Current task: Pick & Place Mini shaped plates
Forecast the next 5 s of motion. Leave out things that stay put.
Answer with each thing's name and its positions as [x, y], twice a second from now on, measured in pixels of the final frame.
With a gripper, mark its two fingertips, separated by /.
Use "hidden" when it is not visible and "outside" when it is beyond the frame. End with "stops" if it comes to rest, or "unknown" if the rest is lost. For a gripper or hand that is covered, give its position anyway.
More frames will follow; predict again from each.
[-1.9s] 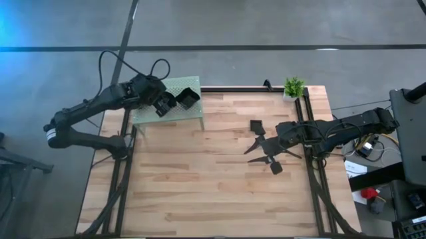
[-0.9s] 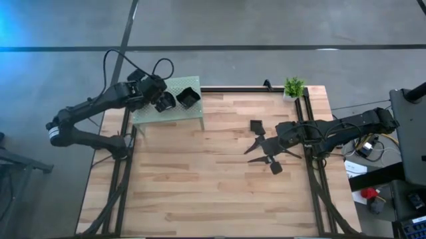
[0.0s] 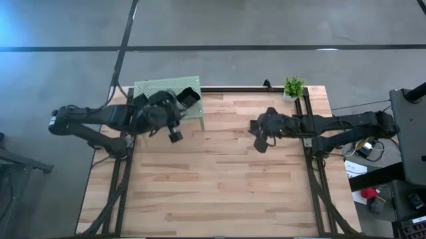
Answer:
robot's left gripper: [184, 109]/[185, 112] [193, 130]/[193, 133] stops
robot's right gripper: [248, 132]/[250, 127] [258, 120]/[261, 118] [261, 125]/[264, 123] [259, 126]/[262, 124] [260, 126]/[260, 125] [260, 126]/[260, 126] [259, 125]/[259, 125] stops

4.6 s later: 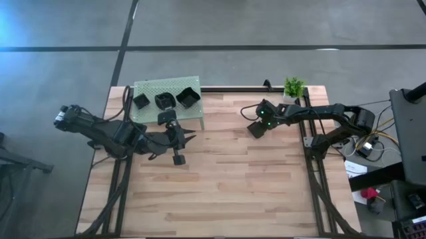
robot's right gripper: [257, 128]/[259, 126] [257, 128]/[259, 126] [257, 128]/[259, 126] [257, 127]/[257, 127] [255, 124]/[255, 124] [253, 121]/[253, 121] [254, 122]/[254, 122] [253, 122]/[254, 122] [252, 122]/[255, 119] [249, 126]/[252, 123] [249, 126]/[249, 125]

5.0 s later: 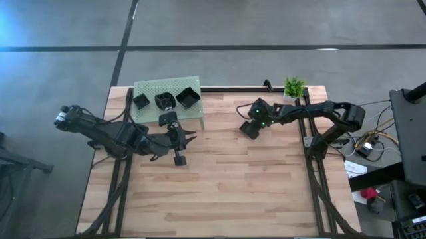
small black square plate: [247, 127] [242, 128] [241, 130] [239, 133] [235, 136] [231, 138] [230, 139] [229, 138] [229, 138] [229, 138] [222, 137]
robot's left gripper: [195, 133]/[196, 136] [195, 133]/[196, 136] [195, 133]/[196, 136] [200, 139]/[200, 142] [210, 150]/[210, 153] [217, 145]/[218, 147] [221, 139]/[223, 141] [223, 135]/[225, 138] [223, 134]/[224, 135] [224, 134]/[224, 134] [219, 134]/[219, 134]
robot's right gripper: [249, 126]/[249, 125] [245, 125]/[245, 125] [246, 124]/[246, 124] [242, 128]/[242, 127] [239, 130]/[239, 130] [234, 133]/[234, 133] [233, 133]/[233, 133] [233, 133]/[233, 133] [233, 133]/[233, 133] [233, 134]/[233, 133] [233, 137]/[234, 130]

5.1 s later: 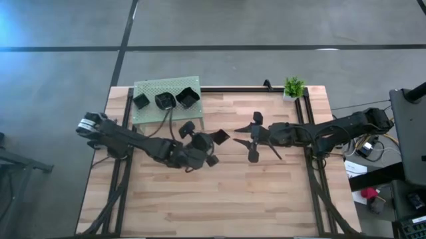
small black square plate: [221, 137] [182, 117] [157, 104] [144, 102] stops
robot's left gripper: [216, 133]/[216, 133] [179, 116]/[179, 116] [152, 105]/[152, 105] [139, 103]/[139, 103] [133, 103]/[133, 103] [135, 102]/[135, 102] [135, 100]/[135, 100] [133, 100]/[136, 99] [143, 102]/[143, 102] [178, 130]/[178, 130] [176, 161]/[176, 161]
robot's right gripper: [233, 138]/[235, 131] [234, 142]/[235, 134] [234, 142]/[235, 134] [234, 142]/[235, 134] [234, 142]/[235, 134] [234, 141]/[235, 133] [233, 141]/[234, 133] [233, 140]/[234, 132] [237, 137]/[237, 134] [254, 155]/[254, 155] [268, 153]/[268, 152]

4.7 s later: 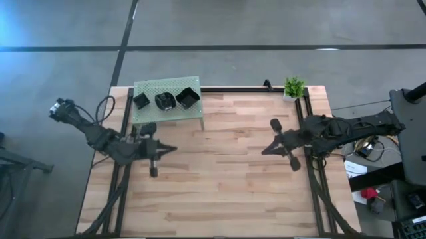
robot's left gripper: [177, 146]/[177, 146] [173, 161]/[173, 161] [160, 151]/[160, 151] [150, 144]/[150, 144] [153, 147]/[153, 147] [160, 154]/[160, 154] [163, 157]/[163, 157] stops
robot's right gripper: [261, 154]/[261, 154] [271, 152]/[271, 152] [277, 151]/[277, 151] [283, 150]/[283, 150] [286, 151]/[286, 151] [283, 153]/[283, 153] [276, 156]/[276, 156] [274, 158]/[274, 158] [273, 157]/[273, 157] [271, 154]/[271, 154] [269, 149]/[269, 149]

